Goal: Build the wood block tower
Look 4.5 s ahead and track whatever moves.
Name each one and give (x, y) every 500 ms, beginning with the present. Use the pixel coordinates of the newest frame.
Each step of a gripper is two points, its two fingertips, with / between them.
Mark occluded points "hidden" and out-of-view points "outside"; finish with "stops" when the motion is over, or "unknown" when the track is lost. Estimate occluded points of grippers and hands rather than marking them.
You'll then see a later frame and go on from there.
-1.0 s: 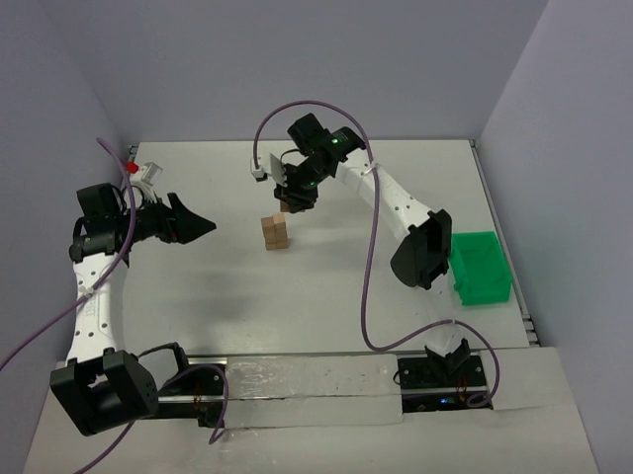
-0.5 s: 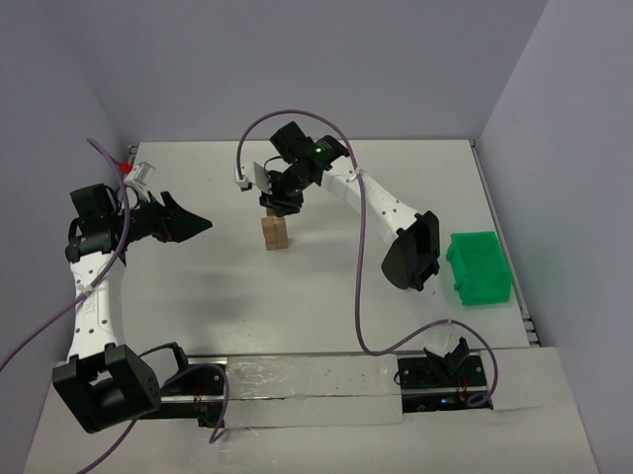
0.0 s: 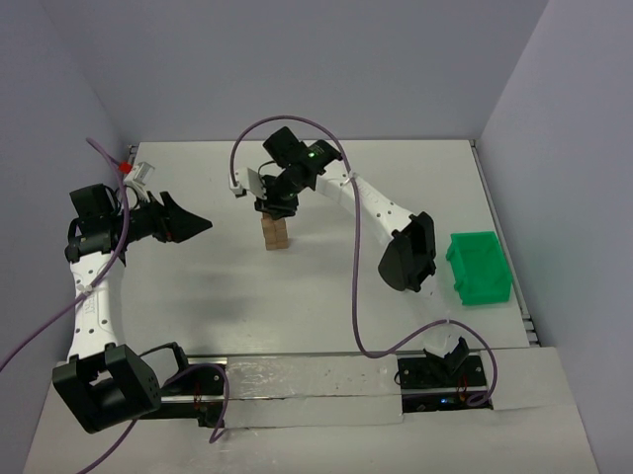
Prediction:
robot's left gripper: (195, 219)/(210, 221) (195, 219)/(210, 221) (195, 219)/(210, 221) (194, 218)/(210, 221) (194, 218)/(210, 221) (194, 218)/(210, 221) (194, 218)/(209, 220) (194, 218)/(209, 220) (193, 217)/(209, 219) (161, 206)/(188, 202)
robot's right gripper: (273, 219)/(272, 208) (274, 224)/(272, 213) (272, 222)/(270, 211) (272, 222)/(270, 211) (270, 224)/(268, 213) (271, 224)/(269, 213) (271, 224)/(269, 213) (273, 233)/(268, 204) (269, 219)/(267, 185) (347, 168)/(376, 149)

